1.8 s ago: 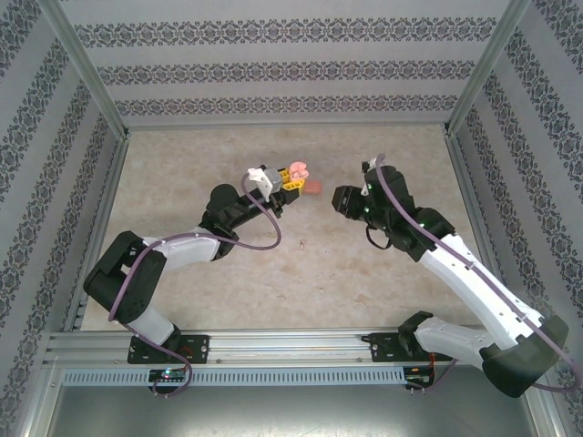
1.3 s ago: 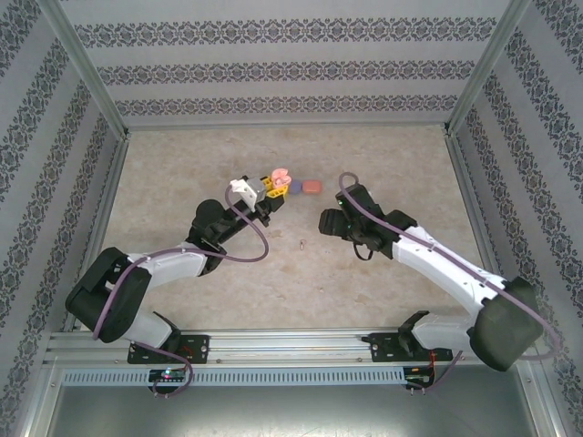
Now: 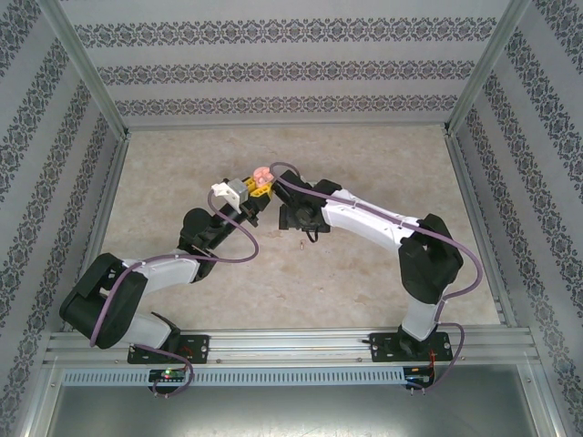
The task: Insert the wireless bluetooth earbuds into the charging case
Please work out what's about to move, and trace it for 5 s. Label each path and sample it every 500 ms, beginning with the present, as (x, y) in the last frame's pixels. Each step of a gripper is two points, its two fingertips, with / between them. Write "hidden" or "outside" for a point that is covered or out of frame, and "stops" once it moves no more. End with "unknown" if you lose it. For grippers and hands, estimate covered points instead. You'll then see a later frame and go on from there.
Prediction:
robot's right gripper: (289, 221)/(316, 222) (291, 226)/(318, 228) (295, 235)/(316, 238) (295, 239)/(310, 241) (295, 240)/(307, 242) (298, 240)/(307, 242) (301, 240)/(307, 241) (311, 239)/(316, 240) (315, 218)/(320, 220) (318, 195)/(324, 196) (315, 172)/(321, 173)

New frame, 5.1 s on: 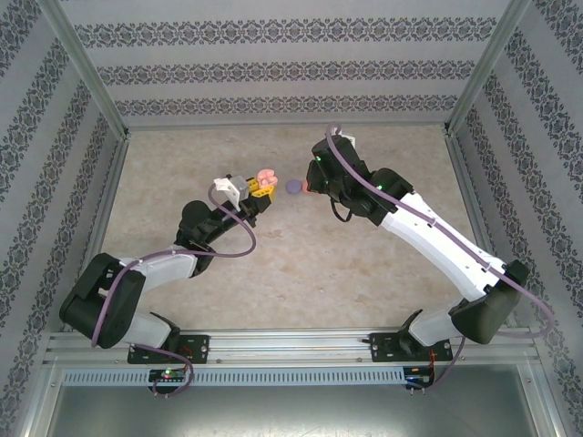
round pink charging case: (267, 178) (282, 182) (290, 183) (289, 181) (288, 179) (288, 180) (288, 181) (287, 180) (287, 179) hidden (291, 181)
robot's left gripper: (269, 181)/(273, 185) (284, 184)/(288, 189) (292, 185)/(295, 190) stops
robot's right gripper: (314, 168)/(320, 169) (313, 162)/(319, 164) (305, 160)/(311, 162) (294, 169)/(300, 170) (292, 168)/(298, 169) (291, 172)/(297, 172) (291, 173)/(297, 174) (289, 173)/(294, 173) (288, 175)/(294, 175) (283, 169)/(308, 171) (312, 156)/(337, 162)

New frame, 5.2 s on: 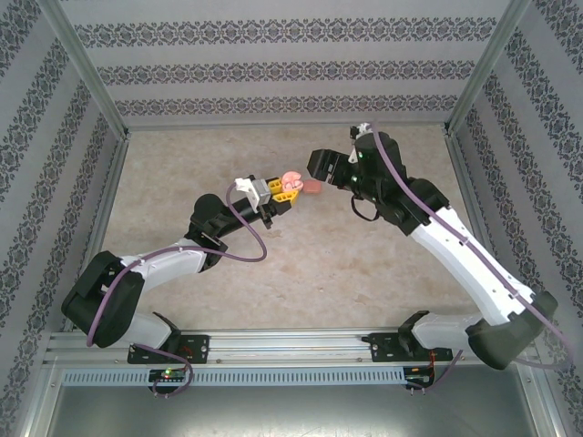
round pink charging case: (291, 182) (295, 188) (298, 192) (298, 191) (290, 192) (278, 186) hidden hidden (274, 188) stops
robot's left gripper: (294, 184)/(297, 189) (299, 192)/(301, 197) (301, 193)/(304, 198) (299, 190)/(302, 194) (299, 199)/(303, 200) (271, 186)/(274, 185) (274, 190)/(277, 188) (272, 190)/(276, 188) (267, 191)/(278, 186) (243, 179)/(268, 171) (205, 168)/(235, 167)
robot's right gripper: (313, 157)/(339, 164) (301, 161)/(308, 162) (296, 175)/(299, 175) (342, 182)/(348, 185) (353, 200)/(362, 204) (352, 200)/(362, 204) (351, 199)/(362, 204) (350, 199)/(363, 204) (349, 197)/(365, 204) (347, 191)/(378, 204) (391, 182)/(423, 198)

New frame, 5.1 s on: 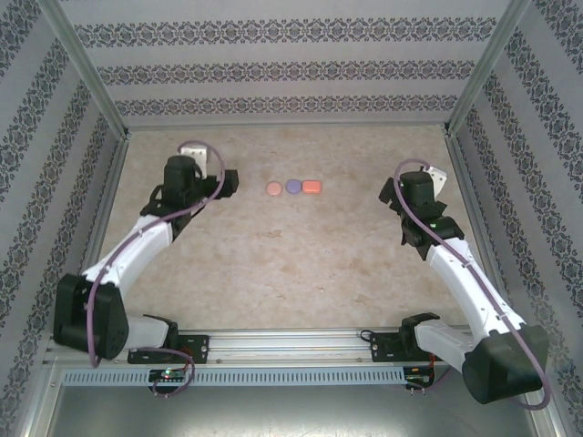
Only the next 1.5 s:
robot's left gripper: (200, 172)/(231, 172) (169, 195)/(203, 196) (174, 207)/(206, 209) (173, 200)/(204, 201)
robot's right gripper: (394, 184)/(426, 200) (393, 200)/(426, 207) (388, 197)/(421, 202) (385, 196)/(417, 199)

